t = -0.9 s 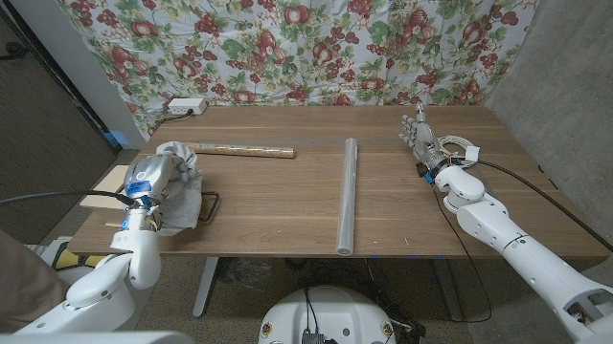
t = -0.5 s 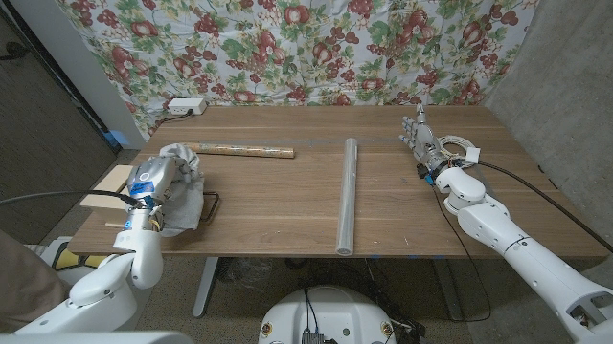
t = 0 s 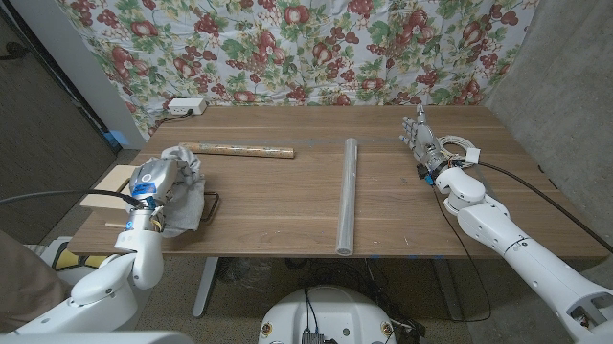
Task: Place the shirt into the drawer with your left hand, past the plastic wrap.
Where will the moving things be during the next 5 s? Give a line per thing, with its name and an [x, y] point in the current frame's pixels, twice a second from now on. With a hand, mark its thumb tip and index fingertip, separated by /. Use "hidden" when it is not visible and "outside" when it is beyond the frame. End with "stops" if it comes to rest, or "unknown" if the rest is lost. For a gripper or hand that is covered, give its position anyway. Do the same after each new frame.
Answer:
left robot hand: [192, 177]/[185, 162] [192, 179]/[186, 165] [193, 179]/[188, 166] [194, 178]/[189, 166] [194, 177]/[191, 166] [196, 178]/[191, 166] [197, 179]/[190, 166] [199, 177]/[190, 162] [200, 172]/[191, 156] [203, 165]/[193, 149] [206, 157]/[195, 140]

